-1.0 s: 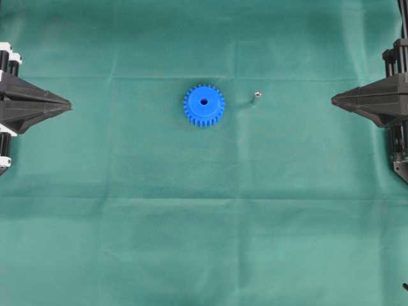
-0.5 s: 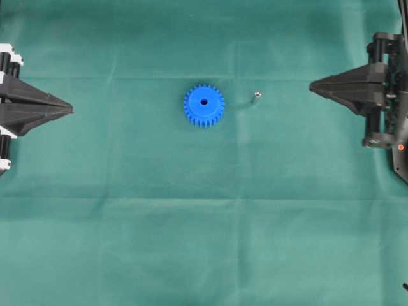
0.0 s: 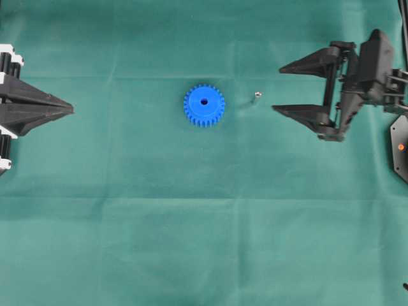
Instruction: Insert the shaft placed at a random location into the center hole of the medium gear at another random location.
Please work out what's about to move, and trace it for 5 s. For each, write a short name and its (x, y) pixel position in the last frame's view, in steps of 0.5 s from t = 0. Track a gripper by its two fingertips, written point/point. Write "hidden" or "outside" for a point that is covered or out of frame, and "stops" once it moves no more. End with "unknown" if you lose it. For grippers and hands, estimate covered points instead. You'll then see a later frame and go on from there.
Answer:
small metal shaft: (256, 98) (256, 98) (256, 98) (256, 97) (256, 94) (256, 85) (248, 85) (230, 87) (208, 90) (203, 94) (203, 96)
robot's right gripper: (270, 109)/(277, 67) (252, 107)/(261, 71) (249, 108)/(257, 76) (251, 95)/(252, 90) (252, 91)/(253, 86) (252, 82)/(254, 76) (246, 80)/(248, 75) (209, 87)/(210, 81) (197, 90)/(198, 84) (198, 94)/(199, 88) (196, 94)/(197, 89)

